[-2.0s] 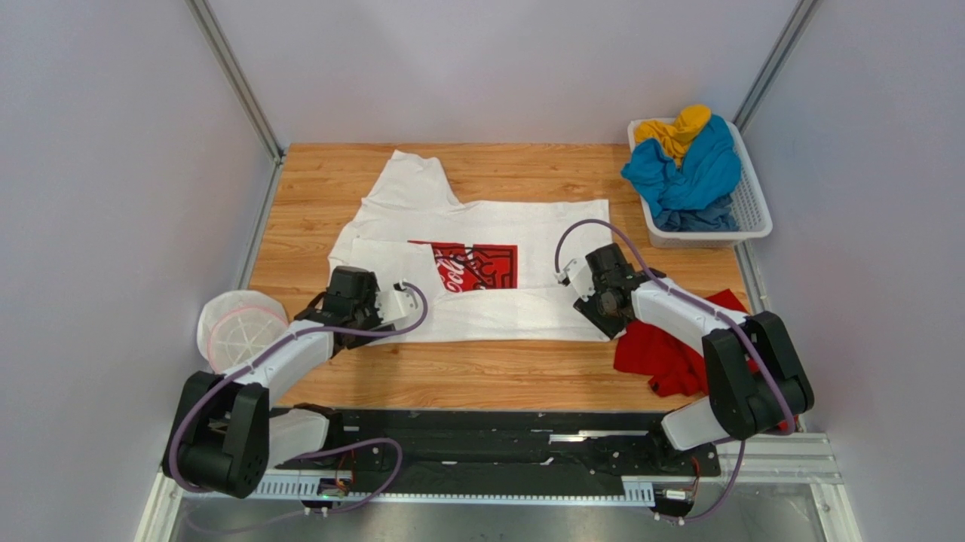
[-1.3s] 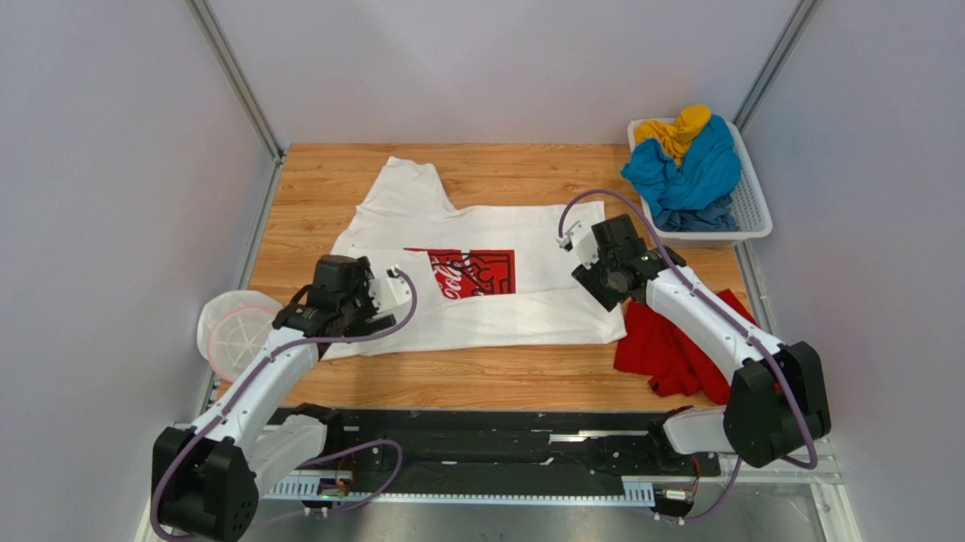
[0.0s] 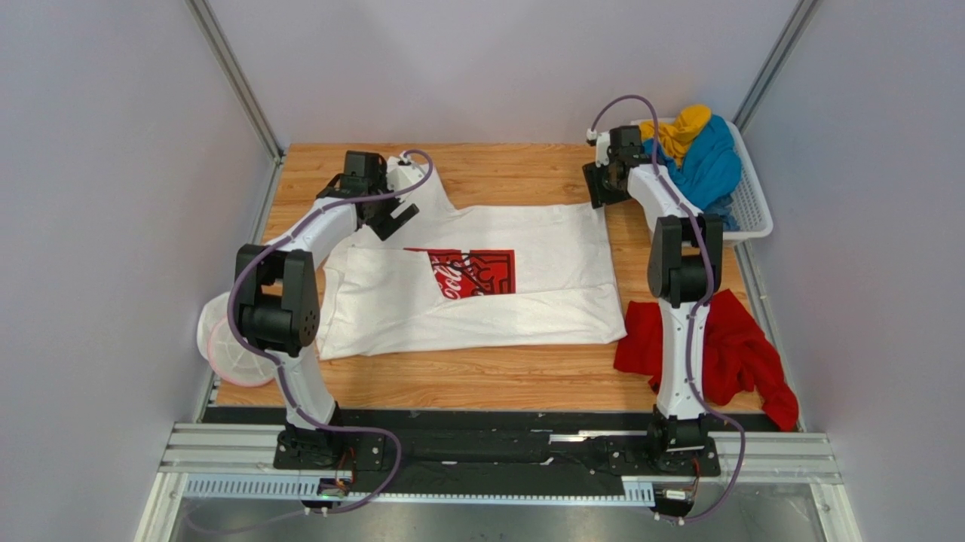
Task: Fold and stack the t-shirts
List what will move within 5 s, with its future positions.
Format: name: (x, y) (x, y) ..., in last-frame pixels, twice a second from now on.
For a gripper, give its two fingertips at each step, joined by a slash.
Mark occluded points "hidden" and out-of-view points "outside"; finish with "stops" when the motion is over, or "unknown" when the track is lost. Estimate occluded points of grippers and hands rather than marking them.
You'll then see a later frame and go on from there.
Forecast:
robot's left gripper: (368, 198)/(392, 226) (366, 195)/(390, 223) (361, 195)/(385, 223) (362, 168)/(387, 195) (378, 147)/(403, 170) (401, 161)/(425, 181) (437, 159)/(457, 184) (420, 163)/(436, 191) (427, 185)/(427, 185) (426, 175)/(426, 175) (421, 162)/(421, 162)
robot's right gripper: (596, 205)/(612, 201) (591, 206)/(608, 201) (594, 206)/(597, 205) (596, 208)/(596, 208) (599, 224)/(600, 224) (589, 228)/(590, 228) (582, 237)/(582, 237) (582, 242)/(583, 242) stops

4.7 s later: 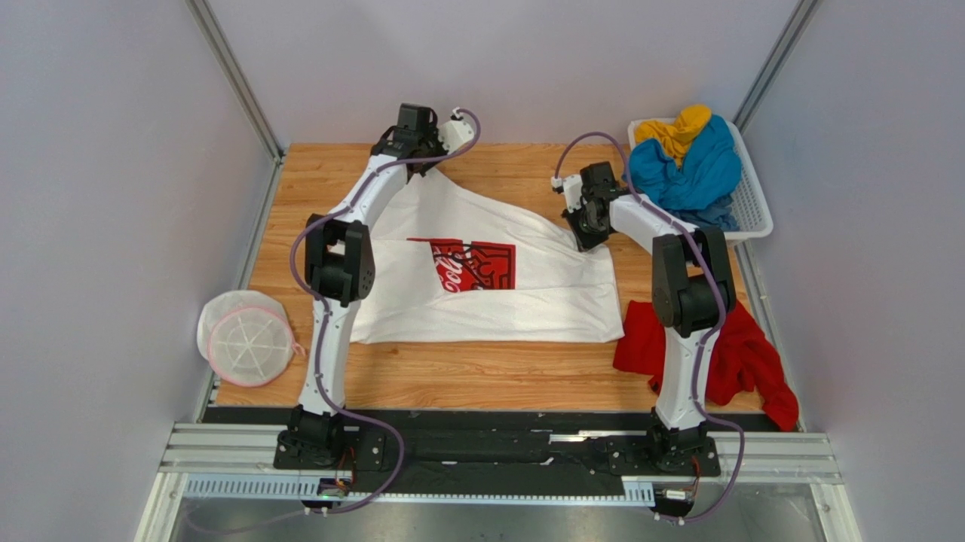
white t-shirt with red print: (467, 267) (466, 272) (466, 281) (466, 283) (471, 278) (472, 277) (468, 281) stops
robot's left gripper: (428, 157)/(428, 157) (416, 174)/(416, 174) (421, 190)/(421, 190) (408, 215)/(408, 215) (408, 204)/(408, 204) (409, 202)/(409, 202) (406, 215)/(406, 215) (408, 230)/(408, 230) (406, 246)/(406, 246) (404, 258)/(404, 258) (401, 263)/(402, 265)
robot's right gripper: (582, 249)/(583, 248) (592, 241)/(592, 241) (604, 252)/(604, 252) (608, 255)/(609, 254) (605, 214)/(605, 214) (605, 209)/(606, 208) (607, 245)/(607, 245) (609, 260)/(609, 260) (609, 272)/(609, 271) (609, 278)/(610, 278) (607, 286)/(613, 282)

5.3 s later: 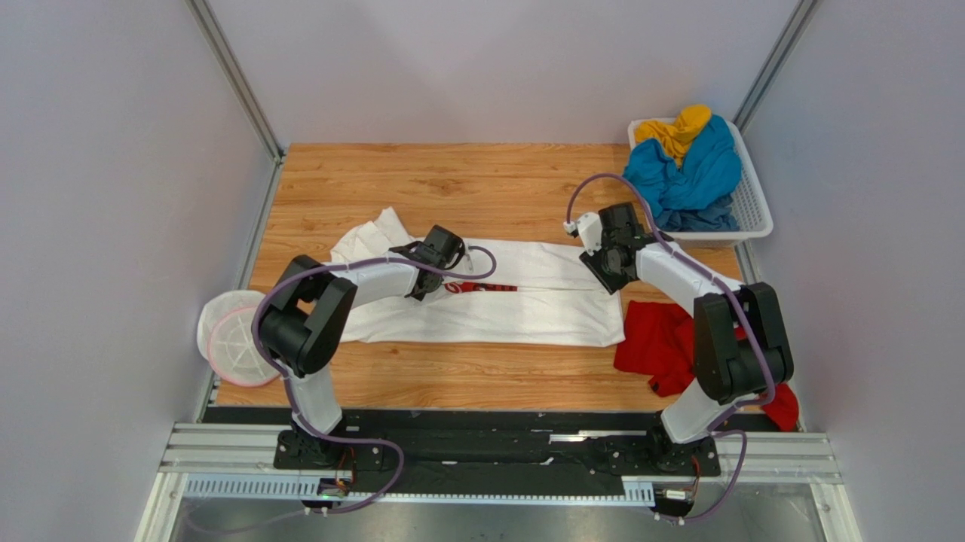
robot's left gripper: (396, 271)/(398, 277) (389, 273)/(399, 298) (392, 238)/(408, 264) (373, 217)/(395, 242) (365, 246)/(388, 269) (364, 246)/(390, 261) (365, 257)/(385, 266) (365, 255)/(383, 262) (367, 251)/(378, 255) (369, 259)/(369, 259) (359, 260)/(359, 260)

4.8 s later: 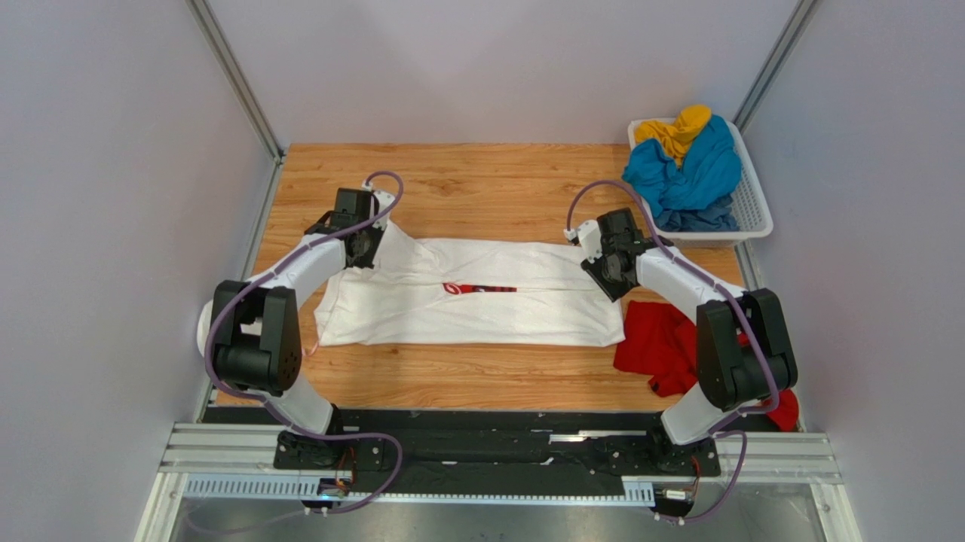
robot's left gripper: (361, 259)/(361, 259) (353, 278)/(353, 278) (343, 283)/(354, 288) (351, 273)/(364, 280) (372, 262)/(384, 270) (366, 260)/(391, 278) (378, 261)/(401, 282) (374, 263)/(396, 285) (374, 242)/(394, 267) (393, 199)/(410, 224) (427, 175)/(439, 202)
robot's right gripper: (610, 294)/(616, 289) (609, 295)/(615, 290) (609, 296)/(615, 291) (610, 296)/(616, 291) (609, 293)/(620, 283) (595, 272)/(618, 253) (567, 282)/(592, 251) (563, 287)/(586, 256) (556, 295)/(577, 262) (538, 317)/(555, 282) (509, 342)/(519, 303)

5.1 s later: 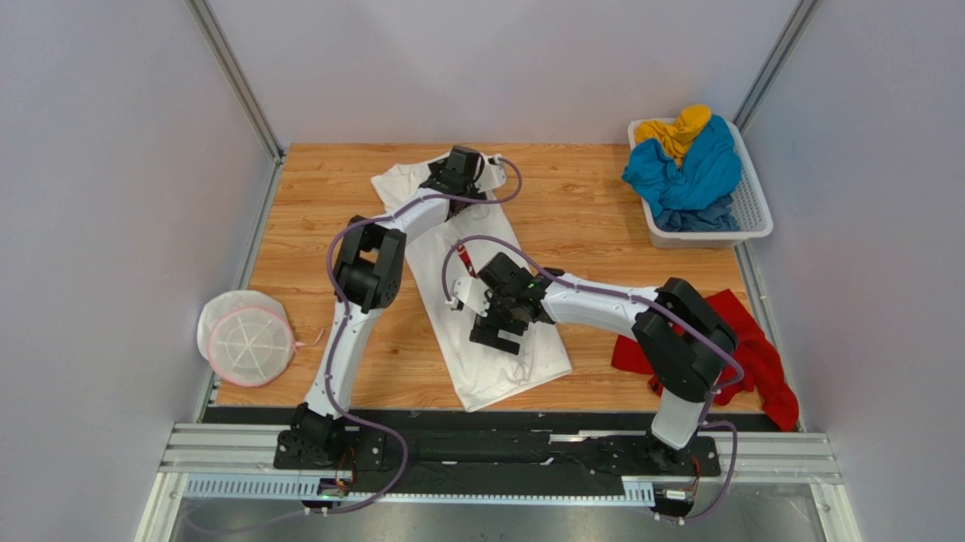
robot's left gripper: (437, 169)/(448, 196) (469, 159)/(477, 186) (487, 160)/(493, 188) (480, 136)/(491, 168) (433, 142)/(451, 175) (398, 254)/(414, 287) (416, 326)/(426, 357) (410, 359)/(411, 390) (418, 363)/(417, 392) stops
robot's right gripper: (502, 346)/(511, 307) (478, 353)/(483, 313) (475, 356)/(479, 316) (478, 349)/(484, 307) (518, 323)/(534, 282) (549, 353)/(565, 314) (542, 376)/(548, 340) (537, 375)/(542, 341) (544, 378)/(547, 345) (545, 392)/(544, 357) (530, 399)/(526, 366)

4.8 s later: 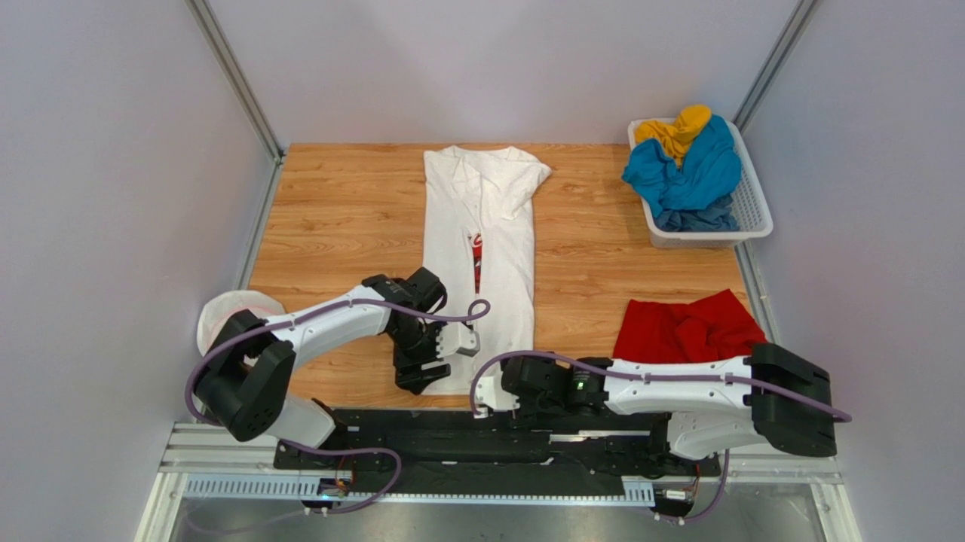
white t-shirt with red print: (478, 269) (478, 269) (478, 269) (478, 270) (478, 273) (479, 273) (480, 268) (480, 248) (480, 237) (476, 230) (475, 226)
robot's left gripper: (420, 367)/(420, 394) (422, 367)/(422, 394) (423, 368)/(424, 389) (427, 373)/(427, 384) (428, 379)/(428, 380) (428, 379)/(428, 379) (431, 357)/(431, 357) (429, 322)/(429, 322) (435, 282)/(435, 282) (436, 252)/(436, 252) (436, 244)/(436, 244)
robot's right gripper: (535, 400)/(531, 367) (525, 397)/(520, 368) (520, 395)/(515, 367) (521, 393)/(516, 367) (521, 384)/(520, 378) (522, 380)/(522, 380) (524, 369)/(524, 369) (531, 332)/(531, 332) (526, 289)/(526, 289) (515, 261)/(515, 261) (518, 252)/(518, 252)

